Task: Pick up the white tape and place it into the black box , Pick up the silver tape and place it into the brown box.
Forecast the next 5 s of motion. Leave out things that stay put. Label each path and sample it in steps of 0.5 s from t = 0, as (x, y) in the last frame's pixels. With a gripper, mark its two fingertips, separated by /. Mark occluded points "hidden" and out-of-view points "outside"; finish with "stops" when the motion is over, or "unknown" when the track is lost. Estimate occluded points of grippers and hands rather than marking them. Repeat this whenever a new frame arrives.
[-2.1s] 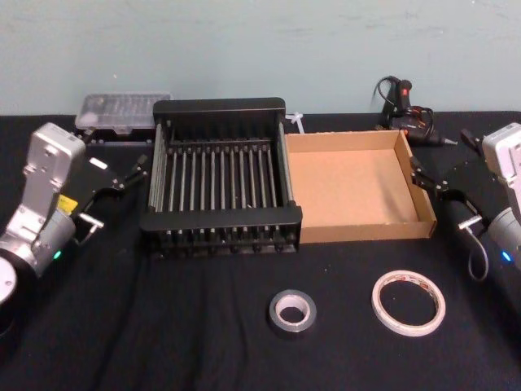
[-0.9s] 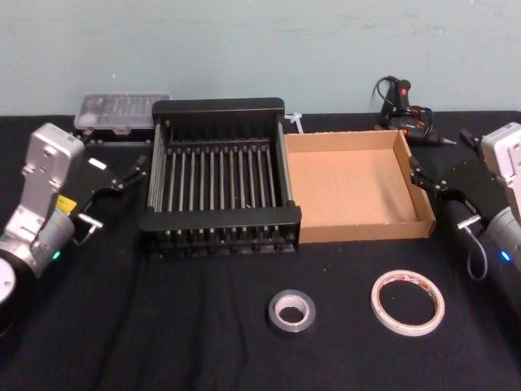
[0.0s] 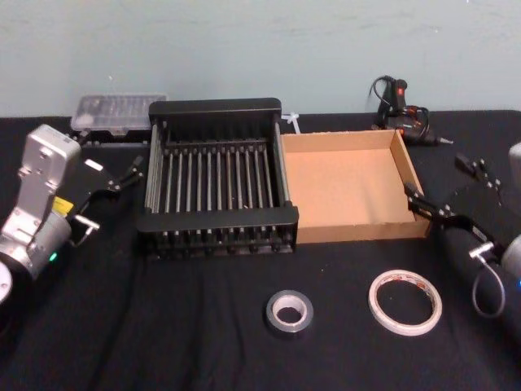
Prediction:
white tape roll: (407, 303) (407, 303) (407, 303) (407, 303) (407, 303) (407, 303) (407, 303) (407, 303) (409, 301) (413, 297) (412, 290)
robot's right gripper: (411, 182)/(459, 159) (420, 229)/(465, 205) (414, 267)/(456, 244) (411, 281)/(451, 258) (410, 284)/(450, 261) (412, 284)/(452, 262) (411, 284)/(452, 262) (413, 283)/(450, 262) (422, 277)/(440, 267) (432, 275)/(436, 272) (429, 272)/(433, 269)

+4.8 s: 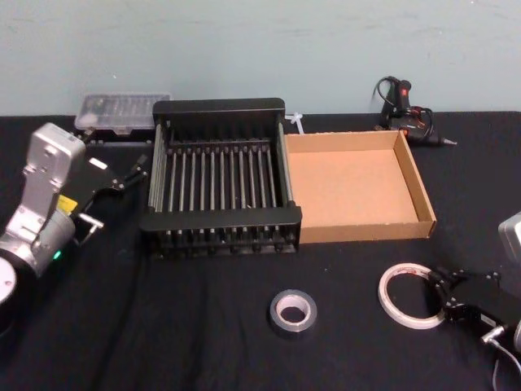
white tape roll: (413, 296) (411, 280) (409, 264) (397, 242) (380, 215) (356, 191) (323, 169) (293, 160) (274, 148) (257, 148) (249, 148)
robot's right gripper: (431, 274)/(436, 272) (426, 266)/(430, 264) (427, 243)/(431, 240) (430, 222)/(435, 220) (411, 189)/(415, 187) (381, 171)/(385, 169) (346, 149)/(350, 146) (317, 139)/(321, 136) (298, 128)/(302, 125) (279, 126)/(283, 124) (265, 127)/(269, 124)

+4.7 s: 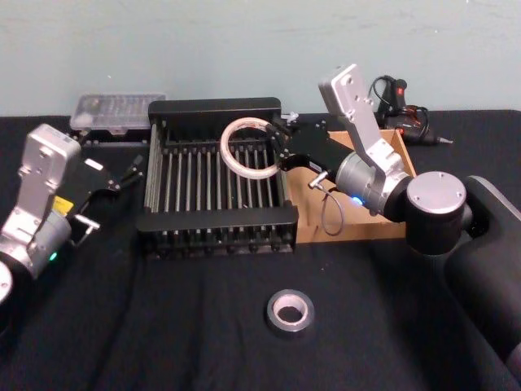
white tape roll: (251, 148) (247, 148) (246, 152) (246, 169) (244, 187) stops
robot's right gripper: (273, 127)/(277, 124) (262, 127)/(265, 124) (263, 127)/(266, 124) (259, 129)/(269, 122) (249, 134)/(276, 115) (251, 147)/(287, 121) (262, 161)/(299, 134) (280, 176)/(317, 148) (295, 205)/(332, 173) (306, 239)/(342, 205) (305, 275)/(338, 238)

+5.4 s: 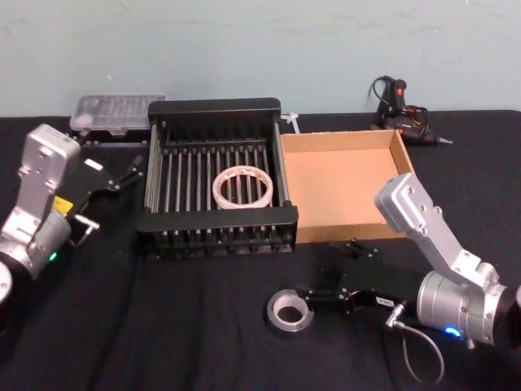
silver tape roll: (291, 313) (291, 313) (291, 313) (291, 313) (291, 313) (291, 313) (291, 313) (296, 308) (298, 302) (295, 299) (292, 295)
robot's right gripper: (300, 286)/(332, 250) (293, 298)/(325, 262) (291, 306)/(322, 269) (288, 304)/(319, 267) (287, 303)/(317, 267) (286, 303)/(317, 267) (287, 302)/(316, 268) (294, 294)/(310, 275) (301, 287)/(306, 281) (301, 286)/(306, 280) (297, 278)/(302, 272)

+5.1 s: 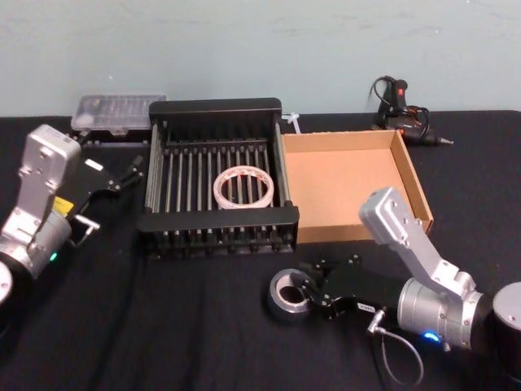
silver tape roll: (291, 294) (293, 274) (295, 254) (308, 227) (321, 200) (337, 178) (346, 167) (352, 160) (355, 162) (354, 166) (354, 170)
robot's right gripper: (297, 276)/(302, 270) (297, 256)/(302, 250) (300, 238)/(305, 232) (310, 219)/(316, 214) (338, 182)/(345, 178) (354, 162)/(362, 159) (362, 151)/(369, 148) (366, 146)/(373, 144) (365, 148)/(372, 146) (363, 154)/(370, 152) (363, 156)/(370, 153)

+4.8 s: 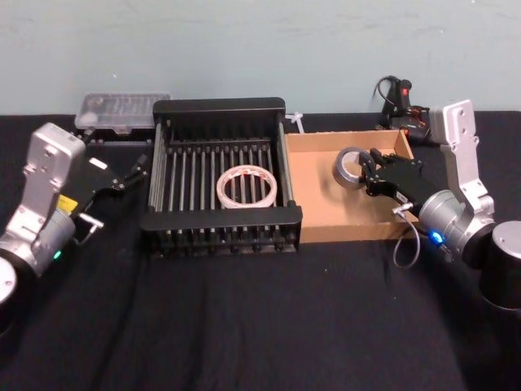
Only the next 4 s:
silver tape roll: (354, 168) (353, 174) (352, 181) (352, 187) stops
robot's right gripper: (363, 156)/(370, 154) (363, 155)/(370, 153) (352, 157)/(378, 149) (343, 160)/(385, 146) (345, 165)/(389, 149) (358, 176)/(404, 158) (368, 186)/(417, 168) (371, 192)/(418, 175) (371, 192)/(418, 174)

